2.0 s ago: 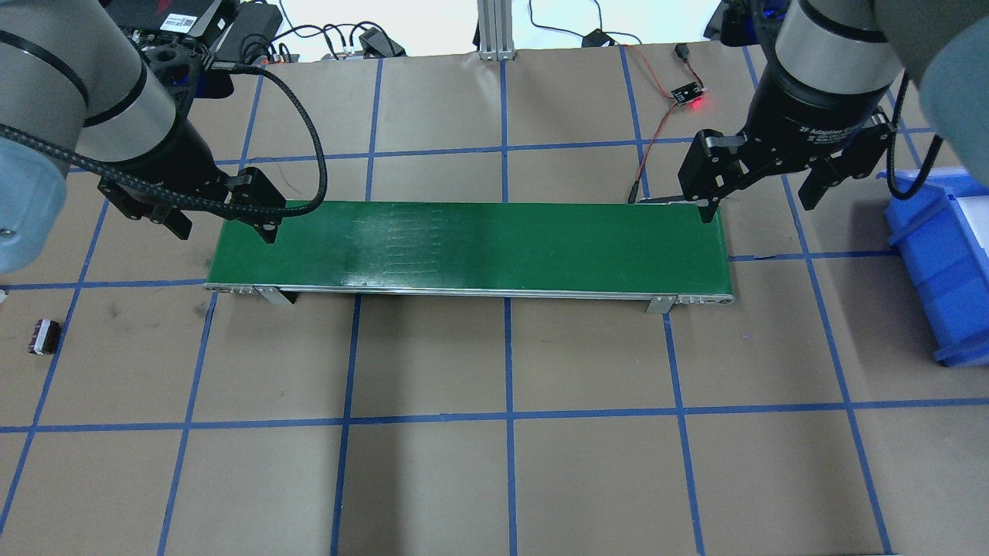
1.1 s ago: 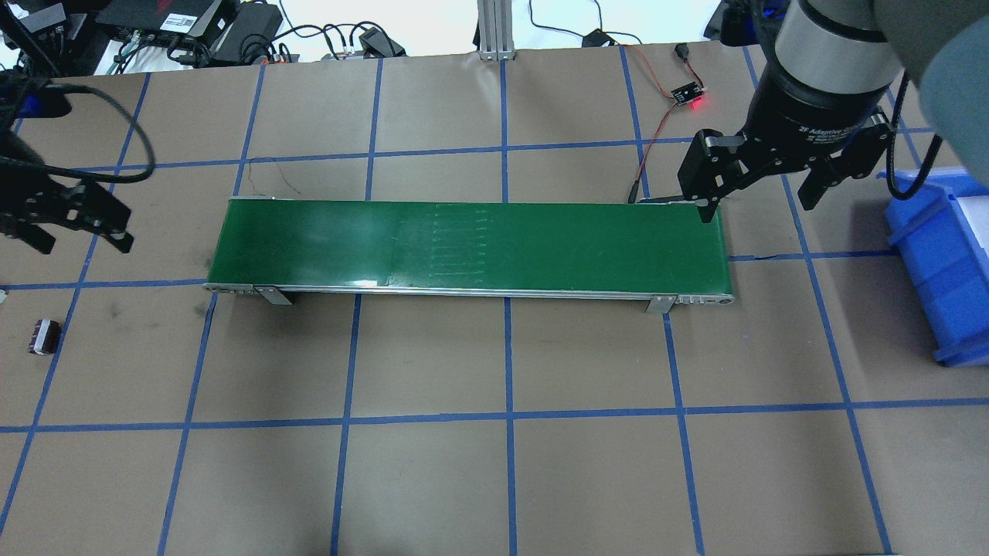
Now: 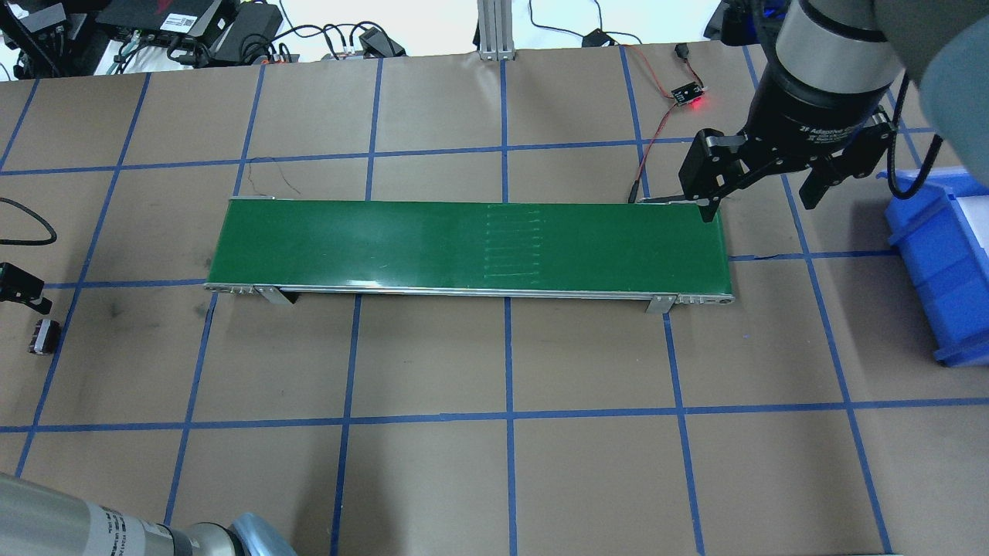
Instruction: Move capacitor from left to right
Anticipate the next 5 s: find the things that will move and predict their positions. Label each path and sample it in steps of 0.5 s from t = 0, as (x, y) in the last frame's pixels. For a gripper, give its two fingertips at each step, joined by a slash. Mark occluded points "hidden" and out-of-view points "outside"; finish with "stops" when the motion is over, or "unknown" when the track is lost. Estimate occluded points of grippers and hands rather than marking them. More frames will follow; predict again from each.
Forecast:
small black capacitor: (45, 337) (45, 337) (45, 337) (38, 316) (28, 287) (145, 216) (228, 212) (242, 222) (259, 232) (278, 233) (307, 235)
robot's left gripper: outside/(47, 310) (8, 336)/(58, 327) (18, 345)/(65, 338) (34, 347)/(52, 344) (20, 297)/(42, 296) (155, 211)/(176, 212) (224, 217)/(243, 217) (238, 229)/(256, 230) (238, 240)/(258, 239) (189, 223)/(244, 222) (138, 224)/(208, 222)
robot's right gripper: (708, 214)/(801, 203) (720, 213)/(815, 200) (717, 211)/(811, 198) (715, 209)/(809, 196) (716, 208)/(809, 195) (719, 209)/(813, 195) (718, 207)/(812, 193) (715, 203)/(808, 189) (710, 202)/(801, 189) (705, 196)/(796, 183) (668, 182)/(752, 170)

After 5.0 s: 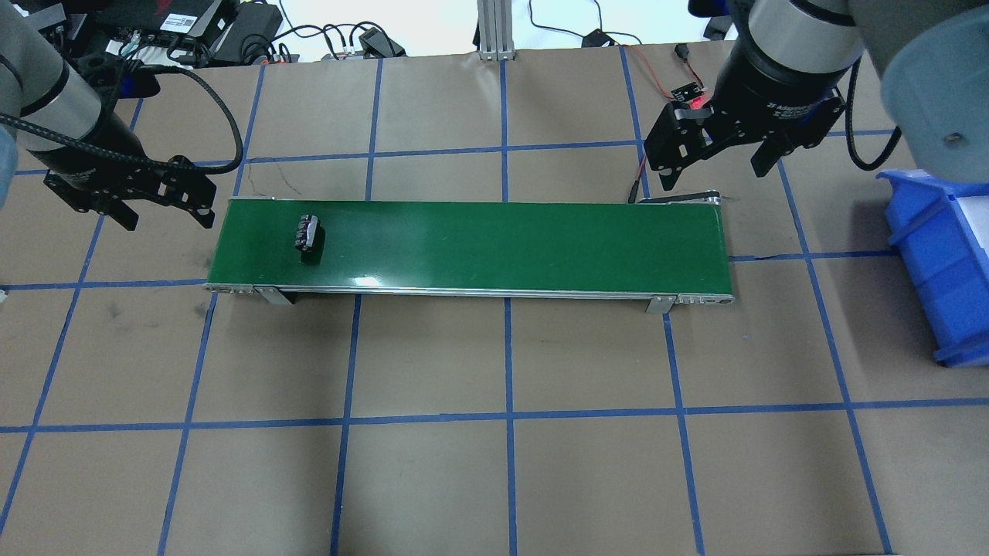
small black capacitor: (307, 235) (334, 235) (360, 235) (386, 235) (413, 236) (441, 236) (467, 236) (492, 236) (518, 236) (544, 236) (572, 238)
robot's left gripper: (138, 224)/(208, 222) (128, 233)/(200, 229) (107, 243)/(183, 242) (108, 245)/(183, 244) (106, 245)/(182, 244) (108, 246)/(183, 245) (121, 244)/(195, 239) (151, 240)/(224, 236) (176, 238)/(248, 236) stops
robot's right gripper: (668, 182)/(752, 170) (640, 184)/(713, 175) (605, 213)/(665, 209) (616, 222)/(672, 223) (631, 229)/(684, 231) stops

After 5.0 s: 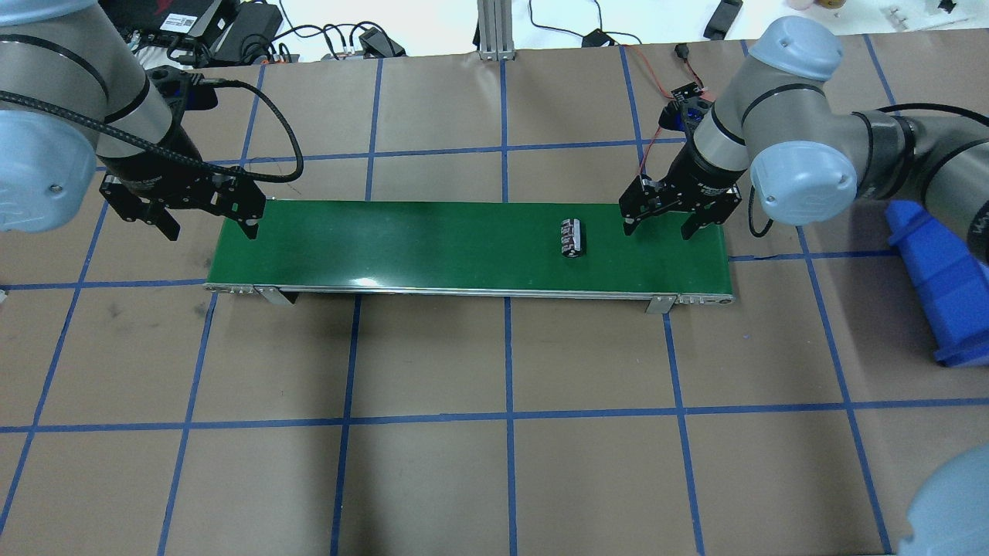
small black capacitor: (572, 238) (600, 238) (627, 239) (687, 223) (746, 207) (858, 195) (957, 191) hidden hidden hidden hidden
robot's left gripper: (180, 235)/(251, 234) (180, 236)/(252, 235) (180, 236)/(252, 235) (180, 234)/(252, 233) (179, 221)/(251, 219) (181, 215)/(252, 209) stops
robot's right gripper: (631, 228)/(685, 232) (622, 234)/(676, 239) (619, 241)/(671, 246) (644, 245)/(683, 246) (697, 221)/(719, 219) (849, 197)/(874, 193) outside outside outside outside (987, 165)/outside

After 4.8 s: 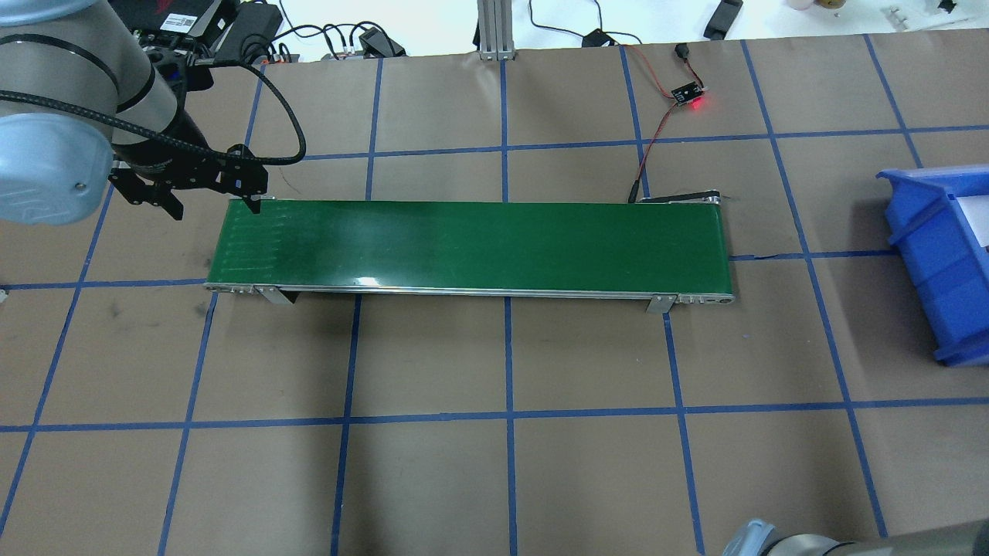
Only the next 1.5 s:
robot's right gripper: outside (925, 142)/outside (740, 156)/(829, 149) (638, 188)/(726, 183)

